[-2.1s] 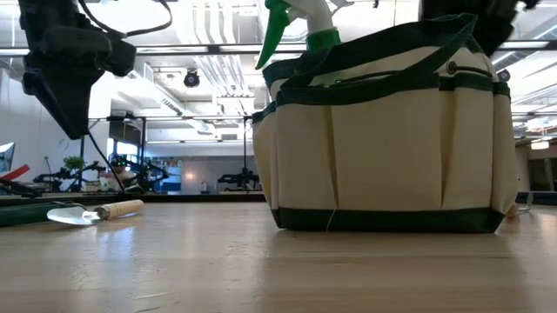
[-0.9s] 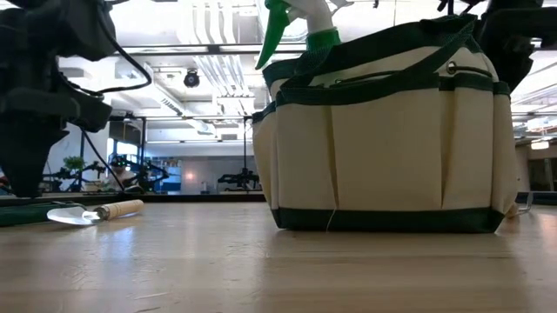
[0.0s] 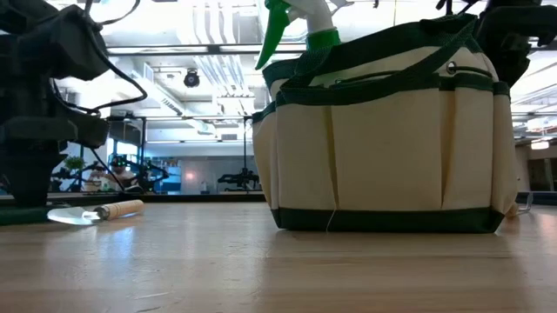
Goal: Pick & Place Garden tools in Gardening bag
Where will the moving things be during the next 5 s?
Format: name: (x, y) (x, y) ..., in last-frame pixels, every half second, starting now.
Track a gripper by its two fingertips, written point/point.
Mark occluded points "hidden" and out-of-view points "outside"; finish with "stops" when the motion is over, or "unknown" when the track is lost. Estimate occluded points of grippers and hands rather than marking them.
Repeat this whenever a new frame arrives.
green-handled garden tool: (13, 214) (33, 172) (91, 127) (131, 111) (147, 102) (162, 94) (172, 88) (181, 83) (195, 69) (206, 54) (210, 42)
robot's left gripper: (38, 209)/(38, 209) (84, 159)/(84, 159) (136, 110)/(136, 110) (170, 83)/(170, 82) (171, 77)/(171, 77) (182, 66)/(183, 66) (185, 64)/(185, 63) (196, 51)/(196, 50) (203, 36)/(203, 36) (213, 22)/(213, 22) (216, 12)/(216, 10)
robot's right gripper: (448, 128)/(448, 128) (447, 127)/(447, 127) (444, 126)/(444, 126) (422, 102)/(422, 102) (428, 55)/(428, 55) (441, 23)/(441, 23) stops

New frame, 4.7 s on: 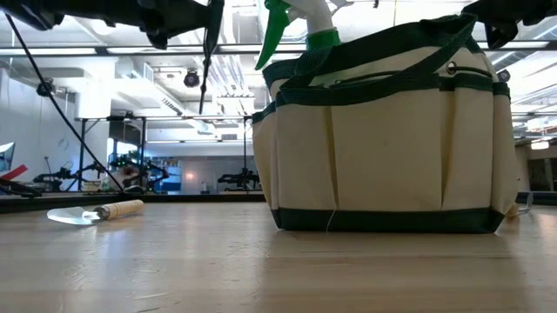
green-handled garden tool: (211, 49) (210, 38) (211, 26) (217, 18) (224, 18) (231, 22) (238, 25) (241, 27) (252, 35) (272, 40) (275, 43)
robot's left gripper: (214, 19)/(215, 17) (216, 3)/(215, 2) outside outside outside outside outside outside (257, 2)/outside (279, 4)/(278, 1) (279, 10)/(278, 7)

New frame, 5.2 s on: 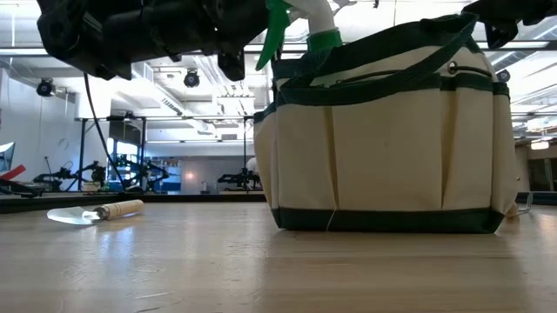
green-handled garden tool: (275, 43) (252, 57) (256, 63) (261, 70) (265, 77) (263, 81) (269, 89) (277, 98) (285, 106) (289, 110) (292, 114)
beige and green gardening bag: (387, 132) (387, 132) (387, 132) (387, 132) (387, 132) (387, 132) (388, 132) (390, 132) (392, 132) (397, 132) (402, 131)
robot's left gripper: (278, 13)/(277, 10) (252, 20)/(252, 17) (254, 21)/(254, 19) (262, 33)/(261, 30) (267, 47)/(266, 45) (266, 46)/(265, 44) (273, 56)/(272, 54) (274, 65)/(274, 63) (283, 71)/(283, 69) (293, 76)/(292, 74) (290, 79)/(290, 77)

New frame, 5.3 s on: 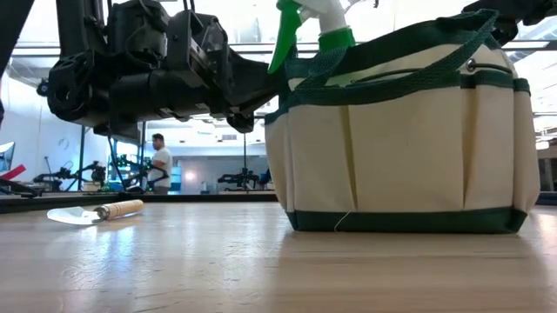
beige and green gardening bag: (405, 130) (395, 123) (409, 129) stops
green and white spray bottle: (342, 94) (332, 92) (371, 94) stops
robot's left gripper: (291, 83)/(290, 81) (291, 91)/(291, 89) (294, 95)/(292, 88) (296, 95)/(292, 83) (294, 94)/(287, 77) (283, 101)/(277, 89) (279, 104)/(273, 92) (261, 97)/(253, 84) (235, 99)/(228, 87) (219, 107)/(214, 97) (207, 105)/(201, 94)

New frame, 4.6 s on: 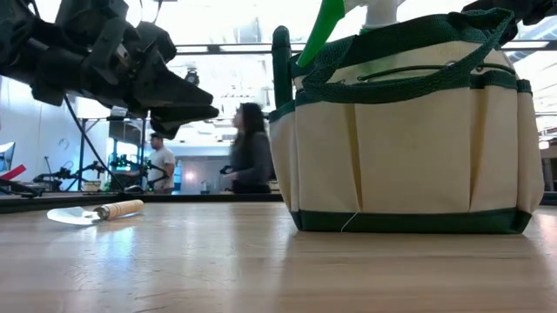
robot's left gripper: (216, 108)/(211, 98) (204, 106)/(198, 95) (187, 86)/(180, 75) (171, 82)/(165, 73) (140, 88)/(140, 88) (131, 107)/(131, 107) (124, 107)/(124, 107) stops
robot's right gripper: (443, 20)/(443, 20) (443, 20)/(443, 20) (443, 20)/(443, 20) (443, 20)/(443, 20) (443, 20)/(443, 20) (443, 20)/(443, 20) (443, 20)/(443, 20) (443, 20)/(443, 20) (442, 19)/(442, 19) (414, 34)/(414, 34) (419, 75)/(418, 75)

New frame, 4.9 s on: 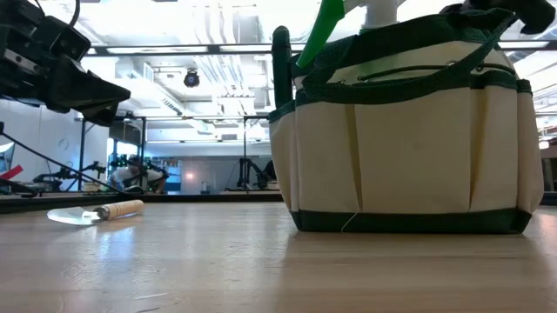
robot's right gripper: (419, 70)/(418, 70) (417, 102)/(411, 97) (425, 130)/(417, 129) (430, 160)/(422, 160) (430, 181)/(421, 180) (426, 190)/(417, 189) (431, 194)/(424, 194) (434, 201)/(426, 200) (433, 203)/(427, 202) (430, 202)/(428, 202) (434, 200)/(433, 200)

